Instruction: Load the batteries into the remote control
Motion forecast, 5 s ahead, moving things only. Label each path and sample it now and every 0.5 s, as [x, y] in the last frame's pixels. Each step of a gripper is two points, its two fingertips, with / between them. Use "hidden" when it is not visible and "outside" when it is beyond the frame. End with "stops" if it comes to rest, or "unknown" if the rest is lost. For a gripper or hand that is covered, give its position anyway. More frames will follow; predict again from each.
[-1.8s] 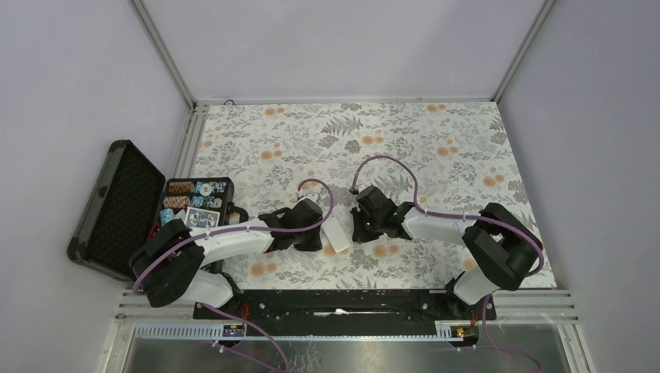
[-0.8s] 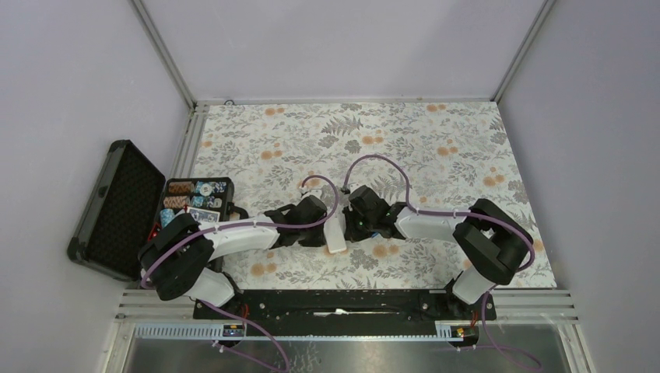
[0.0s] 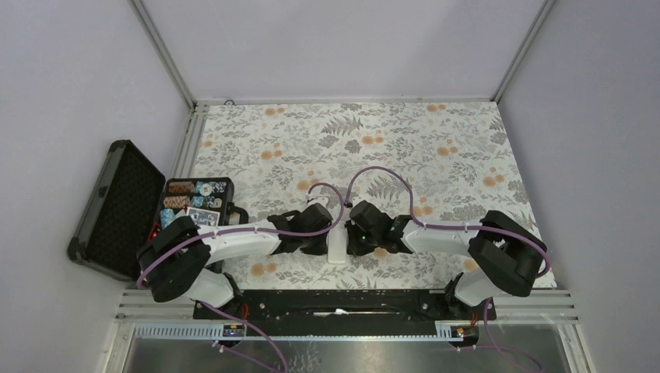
robot's left gripper: [326, 251]/[327, 251] [326, 254]/[326, 254] [316, 247]/[323, 248] [308, 233]/[326, 237] [305, 232]/[324, 237] [303, 230]/[322, 236] [302, 229]/[322, 235] [302, 229]/[322, 235] [303, 229]/[322, 235] [305, 229]/[324, 233] [312, 229]/[328, 230]
robot's right gripper: [348, 251]/[348, 251] [356, 250]/[357, 250] [363, 234]/[373, 230] [365, 231]/[382, 229] [373, 227]/[382, 228] [376, 231]/[384, 233] [376, 231]/[383, 233] [376, 232]/[381, 233] [378, 234]/[379, 234] [378, 241]/[378, 241] [367, 239]/[367, 239]

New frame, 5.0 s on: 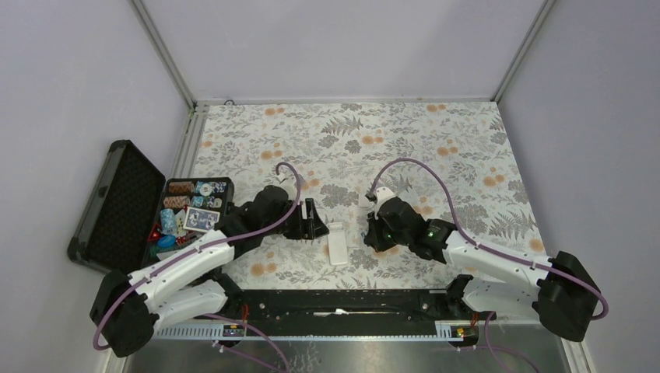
blue battery: [365, 236] [348, 238] [343, 244] [340, 246] [339, 246] [339, 245] [340, 245] [341, 243] [340, 242] [340, 241] [336, 233]
robot's left gripper: [312, 229]/[328, 230] [325, 234]/[336, 233] [332, 240]/[339, 238] [335, 242]/[339, 241] [337, 242]/[339, 241] [336, 242]/[337, 242] [336, 241]/[337, 240] [337, 240]/[338, 239] [337, 241]/[338, 240] [332, 242]/[336, 238] [315, 232]/[327, 227]
robot's right gripper: [366, 239]/[366, 239] [349, 241]/[349, 241] [343, 245]/[343, 245] [340, 248]/[340, 248] [339, 245]/[339, 245] [339, 248]/[342, 240] [344, 253]/[347, 243] [341, 249]/[343, 240] [341, 246]/[342, 245] [340, 244]/[340, 244] [339, 234]/[339, 234]

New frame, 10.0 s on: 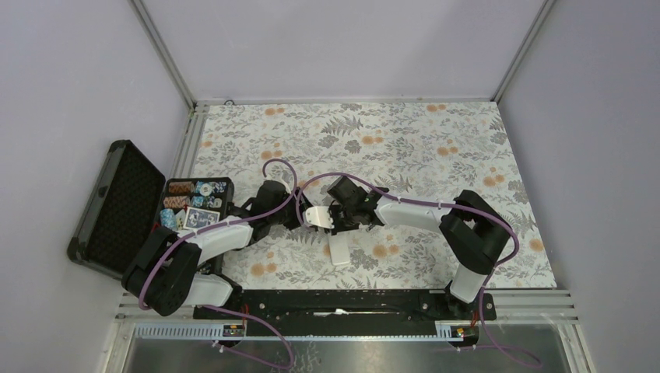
robot's left gripper: [311, 219]/[321, 214] [311, 221]/[320, 215] [312, 222]/[322, 217] [313, 223]/[323, 218] [315, 225]/[324, 220] [319, 227]/[326, 223] [321, 225]/[327, 222] stops
robot's right gripper: [339, 226]/[338, 222] [339, 226]/[338, 220] [339, 214]/[339, 207] [345, 207]/[353, 197] [339, 214]/[347, 209] [341, 222]/[347, 219] [340, 222]/[346, 220] [340, 222]/[344, 221] stops

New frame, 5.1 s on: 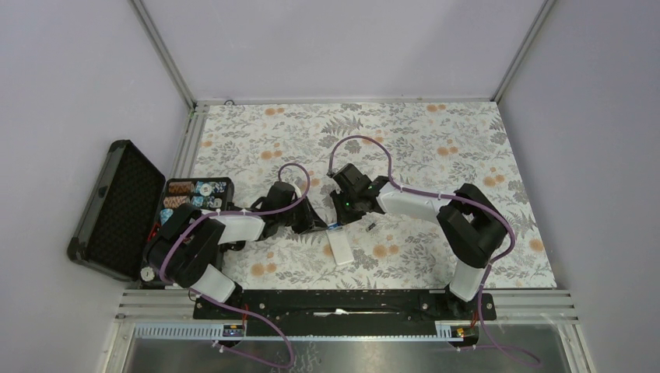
robot's left gripper: [326, 227]/[327, 226] [326, 227]/[327, 226] [326, 226]/[327, 226] [326, 226]/[327, 226] [326, 226]/[327, 226] [326, 226]/[327, 225] [327, 224]/[328, 224] [326, 222]/[328, 222] [321, 233]/[323, 232] [315, 228]/[318, 227] [306, 221]/[310, 220]
robot's right gripper: [338, 223]/[340, 223] [338, 224]/[339, 224] [338, 224]/[339, 224] [338, 224]/[339, 224] [338, 226]/[338, 226] [337, 226]/[337, 226] [337, 217]/[339, 216] [353, 235]/[354, 235] [358, 251]/[358, 251] [347, 260]/[347, 260] [328, 257]/[328, 257]

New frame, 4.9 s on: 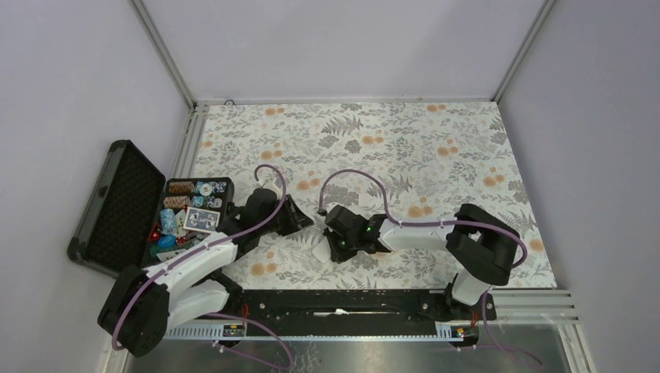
robot's left gripper: [308, 223]/[312, 221] [294, 221]/[298, 219] [290, 221]/[293, 219] [296, 225]/[299, 224] [302, 230]/[306, 229] [307, 230]/[312, 228] stops
robot's right gripper: [332, 259]/[332, 259] [317, 250]/[317, 250] [314, 234]/[314, 234] [321, 225]/[321, 225] [327, 217]/[334, 214] [360, 223]/[370, 216] [374, 214]/[376, 213] [373, 217]/[373, 217] [375, 223]/[375, 223] [378, 230]/[378, 230] [373, 226]/[380, 224]

